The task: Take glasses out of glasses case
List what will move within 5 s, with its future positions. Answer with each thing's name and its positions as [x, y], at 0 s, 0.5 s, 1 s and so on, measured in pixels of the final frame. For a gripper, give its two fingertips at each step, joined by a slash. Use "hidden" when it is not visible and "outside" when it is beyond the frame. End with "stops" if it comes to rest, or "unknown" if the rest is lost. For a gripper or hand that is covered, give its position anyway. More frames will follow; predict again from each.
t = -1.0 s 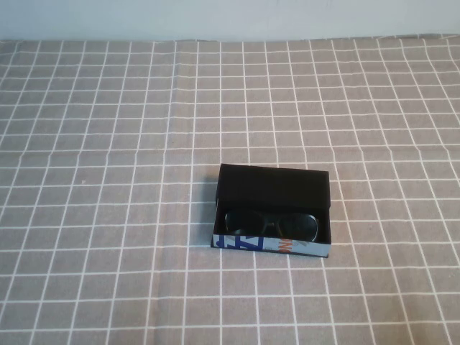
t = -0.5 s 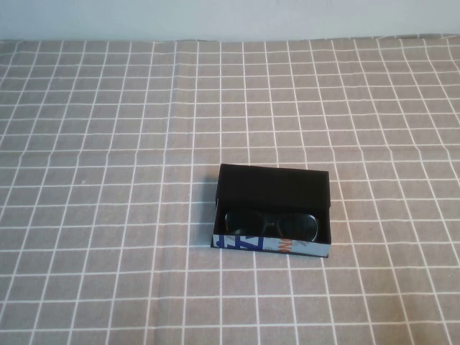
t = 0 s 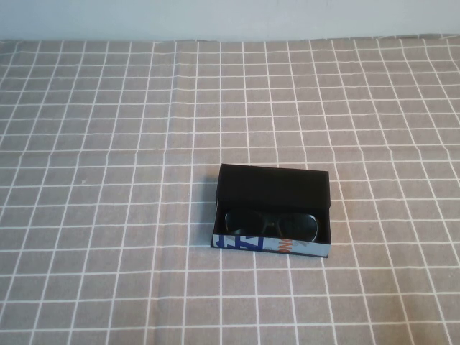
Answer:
black-framed glasses: [271, 226] [271, 226] [271, 226] [271, 226] [271, 226] [271, 226] [271, 226] [279, 210] [320, 193] [383, 173] [388, 234]
robot's right gripper: outside outside outside [339, 160]/[339, 160] [280, 190]/[280, 190] [281, 224]/[281, 217] [274, 234]/[276, 213] [274, 226]/[274, 224] [302, 175]/[303, 172] [387, 165]/[389, 165] [392, 227]/[394, 227]

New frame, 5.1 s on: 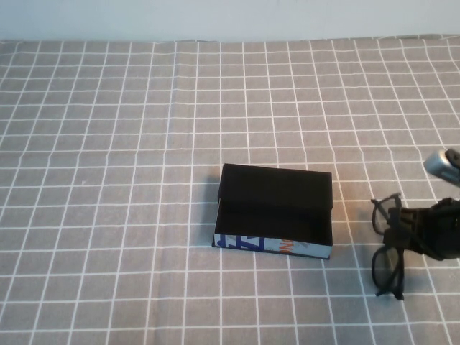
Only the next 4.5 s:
black-framed glasses: [389, 246] [392, 255] [387, 250] stops
robot's right gripper: [391, 234]/[393, 235] [384, 236]/[396, 241] [392, 192]/[408, 198] outside outside outside outside outside outside outside

